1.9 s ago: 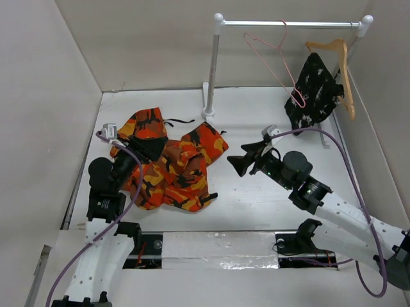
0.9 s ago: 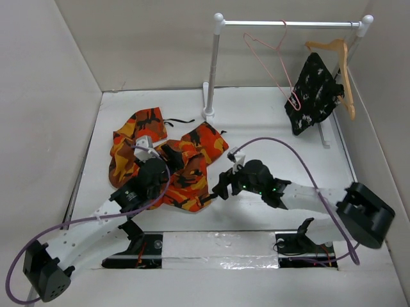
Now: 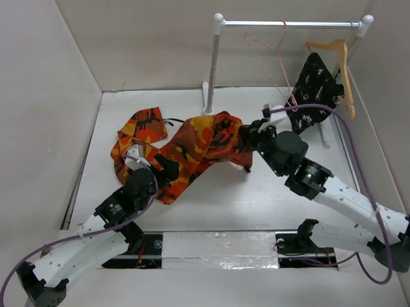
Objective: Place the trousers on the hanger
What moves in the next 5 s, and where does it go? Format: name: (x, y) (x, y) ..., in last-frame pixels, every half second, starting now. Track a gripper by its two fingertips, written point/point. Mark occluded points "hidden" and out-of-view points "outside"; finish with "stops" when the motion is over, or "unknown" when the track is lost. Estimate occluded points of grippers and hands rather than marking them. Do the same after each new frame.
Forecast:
orange camouflage trousers: (177, 150) (184, 155) (209, 157) (212, 159) (202, 119) (185, 149) (183, 165) (181, 165) (185, 167) stops
robot's left gripper: (158, 171)/(177, 163) (163, 184)/(182, 177) (161, 185)/(182, 176) (178, 189)/(189, 185) (135, 78)/(137, 77) (115, 122)/(119, 119) (113, 143)/(129, 134) (178, 146)/(192, 144) (232, 165)/(253, 177) (255, 157)/(273, 171) (262, 175)/(265, 179)
robot's right gripper: (238, 125)/(238, 125) (267, 131)/(267, 131) (305, 145)/(305, 145) (298, 143)/(298, 143) (290, 113)/(290, 113) (274, 158)/(274, 158) (251, 196)/(251, 196) (244, 207)/(253, 198) (268, 165)/(268, 165) (279, 161)/(279, 161) (277, 163)/(279, 163)

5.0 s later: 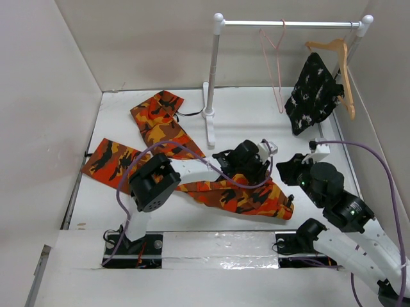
orange camouflage trousers: (186, 168) (186, 168) (185, 168) (180, 168) (178, 169) (179, 171) (202, 169) (204, 160) (204, 160) (204, 161) (206, 165)
robot's left gripper: (262, 176)/(265, 179) (252, 179)/(262, 190) (262, 179)/(271, 190) (252, 185)/(253, 186) (237, 207)/(238, 209) (239, 224)/(240, 225) (254, 232)/(261, 241) (252, 195)/(270, 207) (166, 167)/(184, 159) (172, 174)/(173, 173) (151, 167)/(168, 157)
robot's right gripper: (277, 163)/(279, 163) (265, 167)/(274, 168) (279, 164)/(287, 166) (267, 166)/(279, 168) (254, 176)/(268, 180) (254, 177)/(254, 177) (279, 136)/(279, 136) (297, 120)/(310, 129) (242, 164)/(252, 165) (237, 185)/(237, 185) (241, 200)/(246, 200)

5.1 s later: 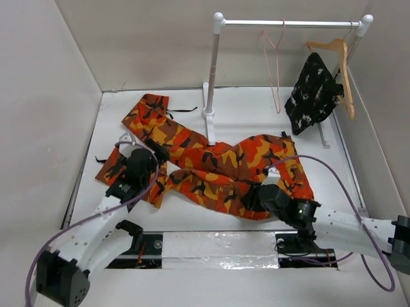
robot's left gripper: (148, 160)/(164, 148) (125, 144)/(134, 129) (129, 128)/(133, 120) (129, 105)/(130, 103) (180, 102)/(183, 100) (152, 135)/(167, 127) (132, 127)/(144, 115) (129, 126)/(136, 120) (107, 126)/(109, 124) (109, 105)/(122, 94) (180, 139)/(196, 134)
robot's right gripper: (241, 199)/(248, 199) (241, 194)/(242, 194) (238, 193)/(240, 192) (241, 186)/(249, 185) (244, 183)/(251, 182) (245, 182)/(253, 181) (246, 181)/(246, 181) (245, 186)/(246, 186) (246, 179)/(258, 179) (272, 153)/(288, 160) (290, 144)/(300, 154)

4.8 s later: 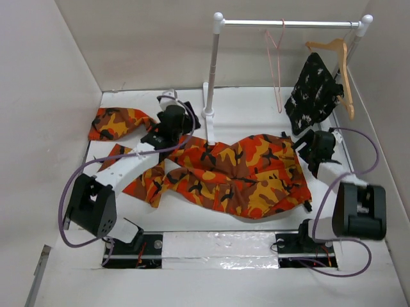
orange camouflage trousers: (206, 169) (206, 169) (214, 169) (222, 169) (223, 171) (224, 171) (224, 171) (224, 171) (224, 171) (225, 172) (230, 173)
robot's left gripper: (179, 123)/(195, 117) (174, 150)/(190, 146) (169, 147)/(185, 144) (159, 151)/(178, 144) (153, 164)/(170, 155) (151, 160)/(168, 150) (152, 138)/(156, 136) (118, 126)/(128, 123) (121, 136)/(133, 132) (120, 136)/(134, 131) (127, 137)/(142, 132)
robot's right gripper: (294, 144)/(306, 155) (285, 142)/(294, 151) (300, 151)/(300, 151) (331, 147)/(331, 147) (330, 152)/(330, 152) (327, 135)/(337, 150) (238, 173)/(238, 173) (155, 192)/(163, 185) (147, 205)/(157, 194) (154, 195)/(154, 195) (173, 143)/(173, 143)

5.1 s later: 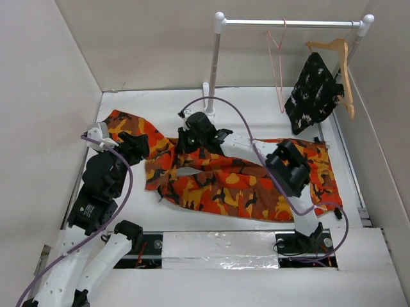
robot's left gripper: (132, 140)/(147, 135) (152, 169)/(164, 163) (150, 165)/(160, 159) (127, 153)/(137, 148) (127, 158)/(138, 154) (147, 157)/(163, 152) (163, 159)/(175, 155) (164, 153)/(175, 149) (159, 154)/(170, 151) (163, 156)/(174, 154) (158, 156)/(169, 153)
robot's right gripper: (175, 150)/(175, 150) (177, 132)/(185, 130) (168, 174)/(168, 173) (156, 187)/(166, 182) (149, 174)/(149, 174) (166, 107)/(166, 107) (181, 128)/(192, 129) (179, 134)/(190, 133) (173, 142)/(185, 140) (183, 144)/(189, 143) (157, 144)/(157, 144)

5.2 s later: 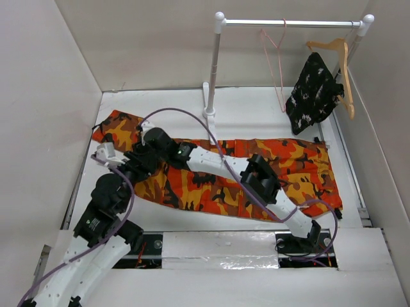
orange camouflage trousers: (229, 172) (229, 172) (229, 172) (229, 172) (229, 172) (229, 171) (229, 171) (229, 172) (223, 173) (216, 174) (215, 173)
robot's left gripper: (145, 156)/(156, 151) (149, 155)/(158, 151) (157, 155)/(164, 155) (152, 155)/(161, 155) (153, 148)/(155, 148) (135, 126)/(137, 126) (101, 137)/(102, 136) (117, 143)/(119, 143) (114, 146)/(116, 145) (111, 147)/(113, 146) (108, 147)/(109, 147)
robot's right gripper: (135, 163)/(144, 159) (186, 134)/(186, 134) (230, 162)/(230, 162) (246, 179)/(246, 179) (249, 178)/(254, 178) (272, 170)/(280, 174) (315, 163)/(326, 179) (325, 150)/(334, 165) (310, 162)/(317, 168) (304, 148)/(304, 148) (304, 147)/(304, 147)

